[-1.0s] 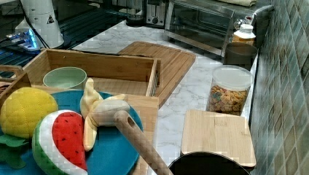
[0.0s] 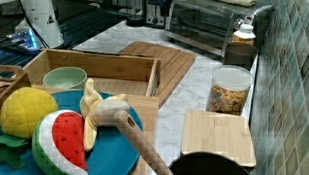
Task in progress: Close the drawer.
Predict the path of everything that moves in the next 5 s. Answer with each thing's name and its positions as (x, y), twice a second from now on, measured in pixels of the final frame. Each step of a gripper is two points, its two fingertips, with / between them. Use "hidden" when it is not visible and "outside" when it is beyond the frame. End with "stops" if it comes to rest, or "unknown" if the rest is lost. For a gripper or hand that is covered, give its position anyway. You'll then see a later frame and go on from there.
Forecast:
wooden drawer: (94, 77) (94, 77) (94, 77) (94, 77) (94, 77) (94, 77) (94, 77) (94, 77) (94, 77) (91, 81) (87, 87)
light green bowl: (65, 80) (65, 80) (65, 80) (65, 80) (65, 80) (65, 80) (65, 80) (65, 80) (65, 80) (62, 83) (57, 89)
robot gripper: (165, 16)/(163, 14) (160, 18)/(159, 16) (156, 20)/(155, 18) (152, 23)/(151, 20) (141, 33)/(140, 30) (129, 45)/(128, 43) (117, 58)/(116, 55) (114, 58)/(113, 55) (112, 59)/(110, 56) (109, 63)/(108, 60) (107, 68)/(105, 65)

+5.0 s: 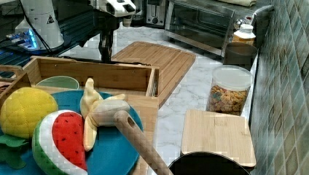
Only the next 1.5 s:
wooden drawer: (87, 87) (74, 110) (66, 124) hidden
robot gripper: (107, 68)/(105, 65) (97, 86)/(95, 82) (92, 97)/(88, 93) (92, 98)/(88, 94)

